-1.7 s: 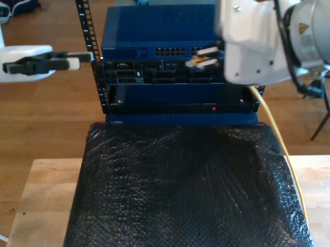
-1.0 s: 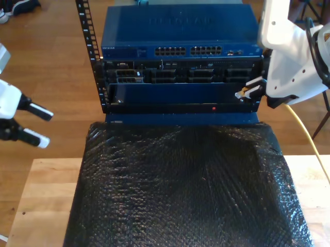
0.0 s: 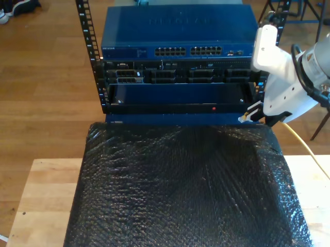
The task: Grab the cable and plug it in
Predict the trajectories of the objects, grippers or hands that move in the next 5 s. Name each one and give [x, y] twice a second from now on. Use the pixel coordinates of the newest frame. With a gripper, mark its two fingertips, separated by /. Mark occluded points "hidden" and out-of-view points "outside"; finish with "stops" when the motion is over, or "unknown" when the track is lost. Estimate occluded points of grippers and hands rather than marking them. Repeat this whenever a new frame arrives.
yellow ethernet cable: [294, 134] [294, 135] [294, 135] [295, 134] [296, 135] [297, 134] [303, 127] [301, 123] [298, 127] [296, 130] [294, 134]
robot's right gripper: [257, 117]/[257, 113] [256, 121]/[257, 117] [257, 121]/[258, 118] [260, 120]/[261, 116] [260, 120]/[261, 116] [263, 117]/[264, 113] [275, 102]/[276, 98] [275, 86]/[276, 82] [265, 88]/[266, 84] [251, 81]/[252, 77] [250, 88]/[250, 84]

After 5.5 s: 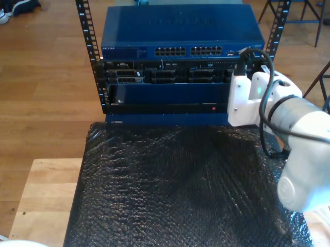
yellow ethernet cable: [292, 137] [291, 137] [290, 137] [285, 136] [275, 132] [279, 134] [277, 131] [275, 131] [274, 134] [272, 133] [270, 133]
robot's right gripper: [249, 81]/[250, 77] [253, 78]/[253, 74] [246, 70]/[247, 66] [237, 67]/[238, 63] [226, 60]/[227, 57] [235, 65]/[236, 62] [233, 59]/[234, 56] [231, 59]/[233, 56] [230, 61]/[231, 58] [225, 61]/[225, 58] [224, 61]/[225, 58]

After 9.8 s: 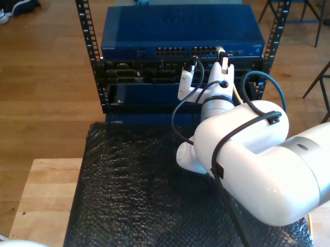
robot's right gripper: [224, 57]/[224, 55] [222, 57]/[223, 54] [222, 56]/[222, 53] [222, 58]/[222, 55] [223, 58]/[225, 50] [225, 68]/[228, 56] [227, 73]/[232, 53] [250, 77]/[258, 50] [316, 81]/[322, 47] outside outside

